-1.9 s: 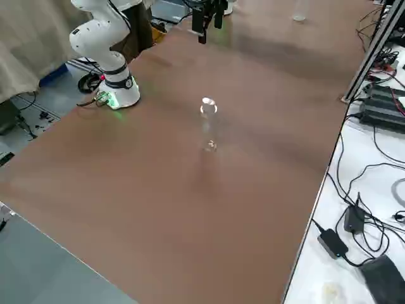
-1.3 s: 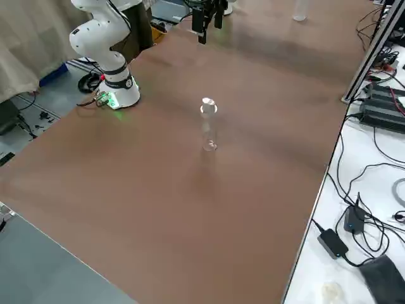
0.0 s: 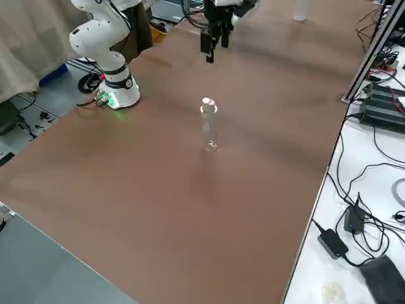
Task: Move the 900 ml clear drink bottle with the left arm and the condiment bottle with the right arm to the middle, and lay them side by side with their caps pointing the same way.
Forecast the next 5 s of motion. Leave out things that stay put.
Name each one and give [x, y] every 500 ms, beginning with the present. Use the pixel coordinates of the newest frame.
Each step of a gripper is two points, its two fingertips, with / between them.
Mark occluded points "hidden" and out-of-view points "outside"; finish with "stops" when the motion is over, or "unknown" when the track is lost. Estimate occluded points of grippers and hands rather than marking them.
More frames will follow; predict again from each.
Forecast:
slim clear condiment bottle with white cap: [209, 125] [209, 125] [209, 125] [209, 125] [209, 124] [210, 122] [226, 104] [246, 82] [266, 60] [265, 56] [265, 54]
clear drink bottle with blue cap: [302, 1] [302, 1] [302, 1] [302, 1] [303, 1] [305, 1] [300, 8] [293, 17] [287, 25] [289, 30] [290, 33]
left gripper: [210, 62]/[225, 47] [206, 82]/[220, 67] [201, 102]/[215, 88] [202, 109]/[213, 97] [204, 111]/[212, 100] [206, 108]/[211, 100] [223, 89]/[228, 83] [243, 65]/[250, 62] [263, 41]/[272, 41] [264, 37]/[272, 38] [264, 35]/[273, 36]
right gripper: outside outside outside outside outside outside outside outside [288, 5]/[300, 8] [290, 10]/[302, 12] [292, 12]/[304, 15]

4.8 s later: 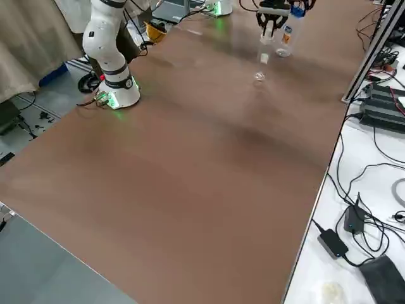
left gripper: [264, 35]/[272, 36] [265, 34]/[273, 35] [266, 34]/[274, 35] [266, 37]/[276, 38] [266, 38]/[277, 39] [265, 36]/[282, 34] [266, 32]/[281, 26] [271, 30]/[276, 20] [277, 30]/[271, 21] [279, 32]/[267, 24] [280, 34]/[263, 30]
right gripper: [292, 13]/[304, 15] [292, 12]/[305, 14] [293, 10]/[306, 13] [294, 8]/[309, 11] [294, 6]/[312, 9] outside outside [283, 9]/[295, 8] [284, 15]/[292, 10] [285, 18]/[292, 12] [286, 19]/[293, 12]

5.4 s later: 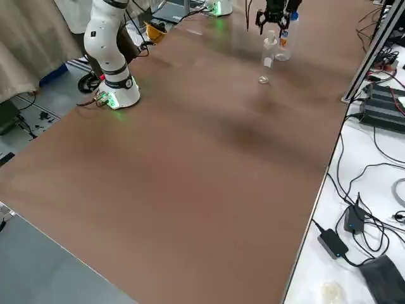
left gripper: [280, 37]/[261, 34] [278, 42]/[261, 39] [276, 41]/[263, 40] [273, 41]/[266, 40] [271, 37]/[267, 31] [271, 35]/[270, 27] [273, 35]/[274, 27] [275, 36]/[276, 28] [277, 38]/[278, 29] stops
right gripper: [287, 20]/[294, 13] [287, 20]/[294, 13] [288, 19]/[295, 12] [289, 19]/[295, 12] [293, 14]/[300, 9] [294, 12]/[303, 11] [293, 13]/[306, 14] [293, 14]/[307, 16] [294, 14]/[308, 17] [294, 15]/[308, 17] [298, 7]/[315, 10]

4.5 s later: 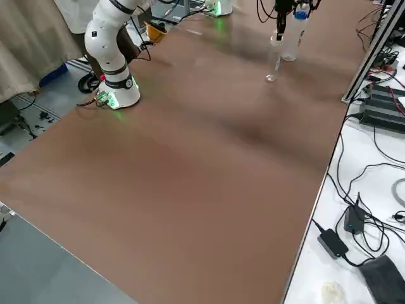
left gripper: [279, 40]/[280, 31] [279, 39]/[280, 30] [279, 38]/[280, 29] [282, 36]/[282, 26] [285, 34]/[283, 23] [283, 25]/[285, 13] [255, 26]/[262, 14] [220, 31]/[234, 17] [208, 31]/[224, 17] [212, 28]/[228, 14] [215, 25]/[232, 11]
right gripper: [294, 15]/[308, 17] [298, 7]/[315, 10] [300, 3]/[319, 6] outside outside outside outside outside outside outside outside

